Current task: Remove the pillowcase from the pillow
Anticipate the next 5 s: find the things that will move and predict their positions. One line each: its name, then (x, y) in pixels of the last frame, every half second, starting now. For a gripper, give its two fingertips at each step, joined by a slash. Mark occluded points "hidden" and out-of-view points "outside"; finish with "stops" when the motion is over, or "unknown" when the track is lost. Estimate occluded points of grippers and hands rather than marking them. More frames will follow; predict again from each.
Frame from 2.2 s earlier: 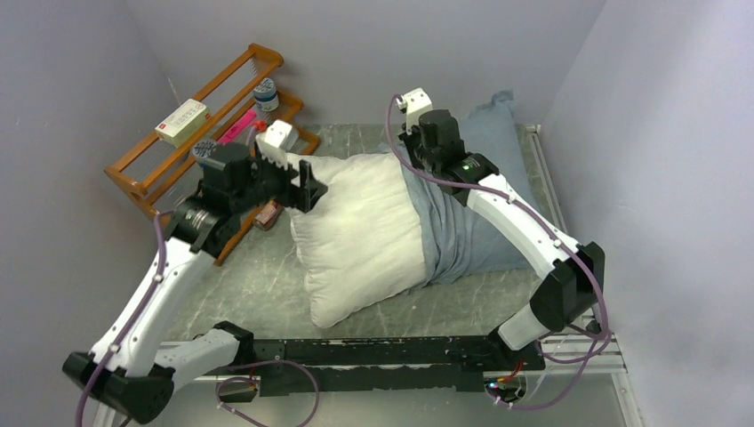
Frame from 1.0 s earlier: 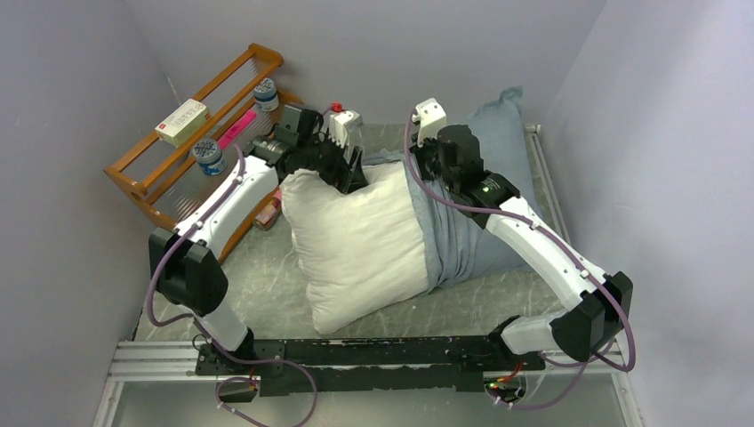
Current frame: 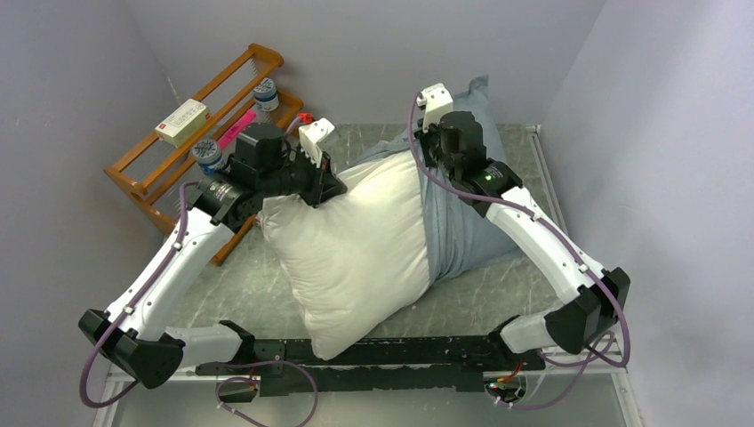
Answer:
white pillow: (389, 230) (382, 229) (379, 229) (377, 229) (375, 229) (375, 229) (375, 229) (375, 229) (375, 229) (371, 223) (368, 217)
blue-grey pillowcase: (464, 198) (454, 196) (446, 191) (439, 186) (431, 181) (431, 177) (431, 177) (431, 177) (431, 177) (428, 176) (425, 175)
robot's left gripper: (345, 187)/(346, 188) (327, 189)/(327, 189) (312, 191)/(313, 191) (294, 198)/(300, 200) (271, 195)/(305, 206) (296, 199)/(325, 219) (331, 213)/(355, 233) (369, 243)/(396, 274) (368, 243)/(396, 267) (354, 230)/(375, 240) (361, 231)/(362, 231)
robot's right gripper: (426, 138)/(426, 137) (410, 140)/(410, 140) (384, 143)/(384, 143) (361, 148)/(370, 143) (384, 155)/(419, 140) (415, 191)/(449, 183) (419, 231)/(449, 221) (419, 249)/(445, 238) (412, 258)/(436, 244) (400, 258)/(423, 244) (400, 254)/(416, 245)

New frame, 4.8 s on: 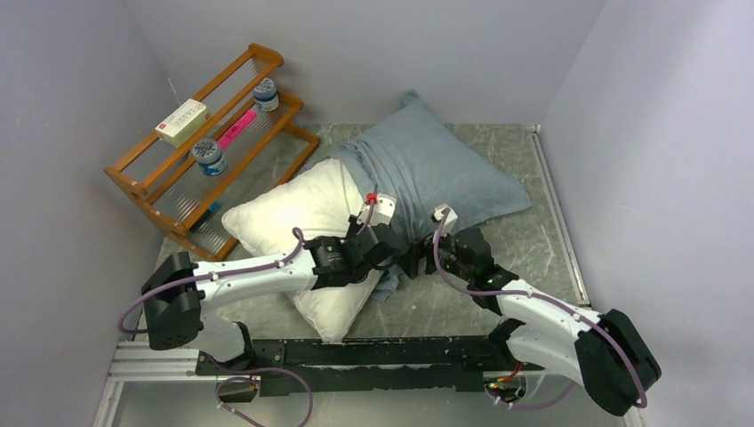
white pillow: (369, 219) (365, 212) (359, 205) (365, 204) (367, 209) (369, 219) (371, 230) (373, 234) stops
blue-grey pillowcase: (426, 176) (422, 175) (411, 160) (417, 153) (421, 154) (426, 161) (434, 178) (438, 185) stops
robot's left gripper: (363, 233)/(364, 233) (352, 223)/(353, 224) (329, 201)/(330, 201) (325, 199)/(326, 199) (329, 209)/(329, 209) (350, 234)/(351, 234) (363, 247)/(364, 247) (354, 238)/(366, 245) (327, 194)/(356, 205) (321, 178)/(345, 182) (336, 191)/(355, 197)
robot's right gripper: (394, 258)/(416, 244) (408, 236)/(408, 235) (412, 200)/(413, 199) (439, 171)/(440, 171) (448, 166)/(449, 166) (458, 185)/(459, 184) (462, 166)/(479, 165) (436, 171)/(457, 163) (421, 177)/(444, 165) (407, 182)/(435, 164) (397, 178)/(427, 157)

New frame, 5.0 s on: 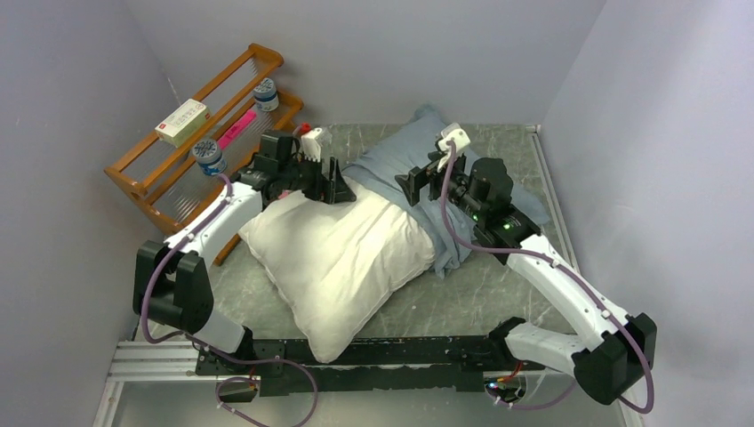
blue-grey pillowcase: (442, 185) (445, 192) (449, 195) (458, 199) (469, 204) (478, 215) (477, 218) (468, 212) stops
robot's left gripper: (338, 192)/(356, 198) (363, 206)/(373, 215) (372, 215)/(372, 215) (373, 219)/(373, 219) (370, 218)/(370, 218) (355, 209)/(355, 209) (339, 201)/(340, 201) (317, 196)/(317, 196) (304, 195)/(330, 207) (351, 210)/(375, 235) (379, 221)/(399, 251)
robot's right gripper: (396, 176)/(426, 155) (382, 169)/(412, 149) (384, 180)/(412, 161) (412, 165)/(423, 158) (437, 153)/(437, 153) (458, 148)/(459, 148) (454, 148)/(454, 148) (424, 138)/(425, 137) (414, 143)/(442, 133) (428, 162)/(465, 153) (448, 208)/(486, 199)

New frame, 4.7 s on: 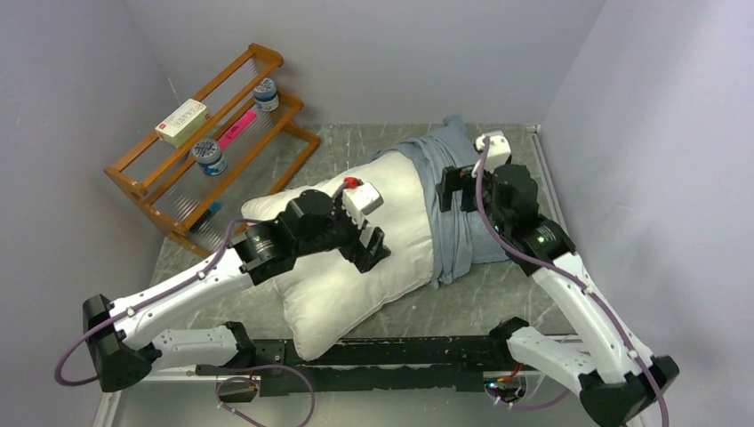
blue-grey pillowcase: (464, 210) (464, 210) (464, 210) (465, 206) (466, 203) (465, 198) (463, 192) (459, 186) (457, 180) (457, 179) (465, 196)
robot's left gripper: (368, 223)/(390, 251) (398, 219)/(417, 254) (406, 226)/(422, 261) (414, 230)/(428, 266) (408, 223)/(427, 254) (409, 232)/(412, 235) (397, 229)/(397, 229) (382, 224)/(382, 224) (372, 222)/(372, 222) (366, 220)/(366, 221) (376, 239)/(377, 239)
robot's right gripper: (437, 185)/(475, 176) (450, 221)/(486, 214) (443, 233)/(477, 231) (440, 240)/(471, 240) (438, 242)/(469, 242) (435, 245)/(460, 245) (457, 231)/(457, 231) (471, 215)/(472, 215) (484, 194)/(484, 194) (486, 183)/(487, 183) (473, 220)/(481, 220)

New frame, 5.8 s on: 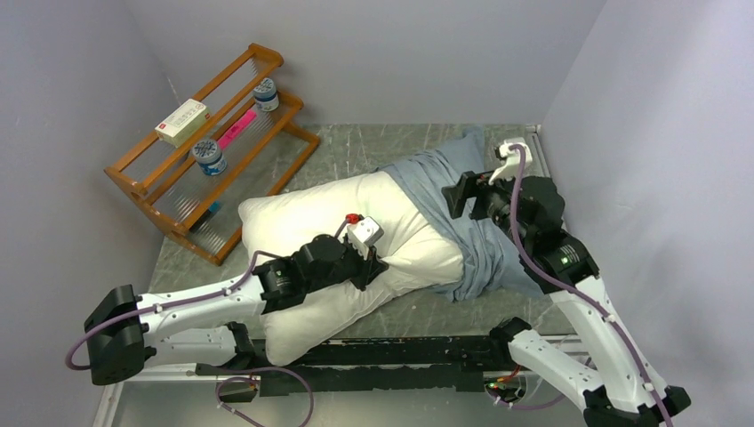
white pillow: (368, 250) (370, 249) (370, 249) (369, 251) (366, 256) (366, 260) (368, 266) (368, 271) (364, 275) (362, 274) (355, 267)
blue-grey pillowcase: (477, 222) (479, 228) (479, 228) (479, 228) (479, 230) (479, 231) (482, 231) (484, 234) (483, 234) (486, 239) (484, 243)
robot's left gripper: (386, 264)/(388, 266) (373, 260)/(387, 275) (354, 212)/(377, 231) (353, 180)/(379, 196) (379, 157)/(401, 174) (384, 187)/(400, 202) (388, 201)/(400, 217) (395, 215)/(398, 219) (387, 224)/(387, 224) (380, 226)/(380, 226) (361, 216)/(362, 217)
robot's right gripper: (443, 188)/(474, 181) (416, 165)/(449, 154) (409, 152)/(443, 143) (409, 173)/(441, 165) (414, 185)/(445, 177) (414, 189)/(445, 180) (412, 190)/(443, 180) (408, 195)/(438, 182) (429, 181)/(445, 175) (452, 169)/(454, 169) (461, 166)/(461, 166)

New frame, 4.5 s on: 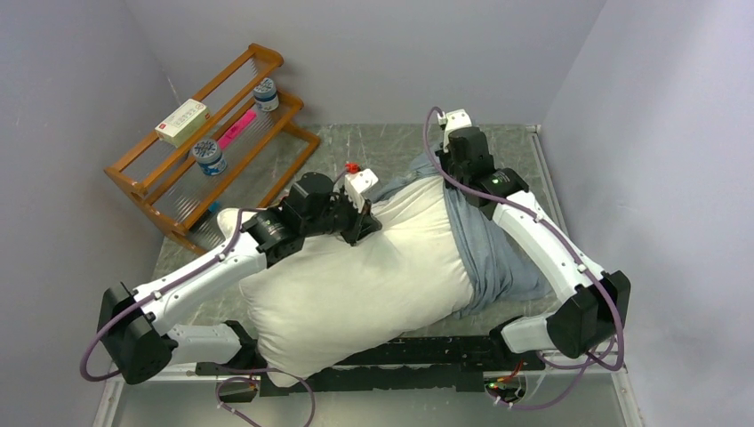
white pillow: (362, 274) (355, 267) (352, 264) (350, 261) (350, 261) (350, 261) (350, 261) (345, 258) (339, 255) stops
blue-grey pillowcase: (487, 239) (484, 243) (481, 241) (479, 238) (478, 238) (478, 238) (478, 238) (476, 236) (473, 235) (469, 235) (465, 234)
robot's left gripper: (379, 226)/(380, 226) (361, 216)/(361, 217) (349, 211)/(349, 211) (343, 204)/(350, 207) (325, 193)/(354, 205) (359, 206)/(387, 230) (411, 245)/(431, 281) (418, 243)/(439, 275) (410, 229)/(432, 255) (410, 233)/(417, 239) (405, 233)/(406, 233)
robot's right gripper: (453, 169)/(454, 169) (461, 166)/(461, 166) (456, 163)/(459, 163) (441, 165)/(465, 165) (442, 160)/(472, 159) (445, 196)/(476, 193) (454, 229)/(487, 229) (458, 238)/(491, 242) (453, 249)/(484, 255) (458, 241)/(481, 247) (470, 235)/(482, 238)

